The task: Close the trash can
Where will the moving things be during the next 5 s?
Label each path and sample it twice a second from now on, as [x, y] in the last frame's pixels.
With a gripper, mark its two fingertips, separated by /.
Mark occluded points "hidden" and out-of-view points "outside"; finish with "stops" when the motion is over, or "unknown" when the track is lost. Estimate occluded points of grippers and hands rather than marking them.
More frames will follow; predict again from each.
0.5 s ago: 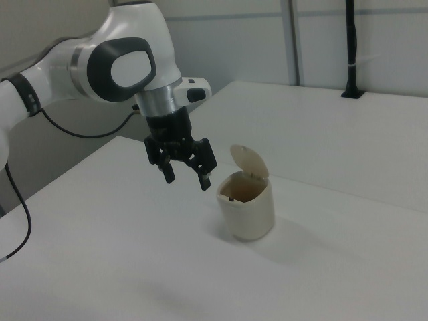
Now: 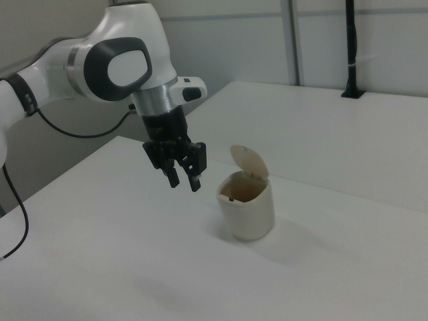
beige trash can lid: [249, 162] [249, 162] [249, 162] [249, 162] [249, 162] [249, 162] [249, 162] [247, 171] [243, 182] [242, 185] [241, 187]
gripper: [198, 189]/[178, 185] [192, 185]/[189, 185] [216, 138]/[216, 138] [240, 132]/[240, 132] [245, 143]/[245, 143] [245, 140]/[245, 139] [250, 138]/[250, 138] [242, 154]/[241, 154] [241, 180]/[241, 180] [237, 191]/[236, 191] [233, 190]/[233, 190]

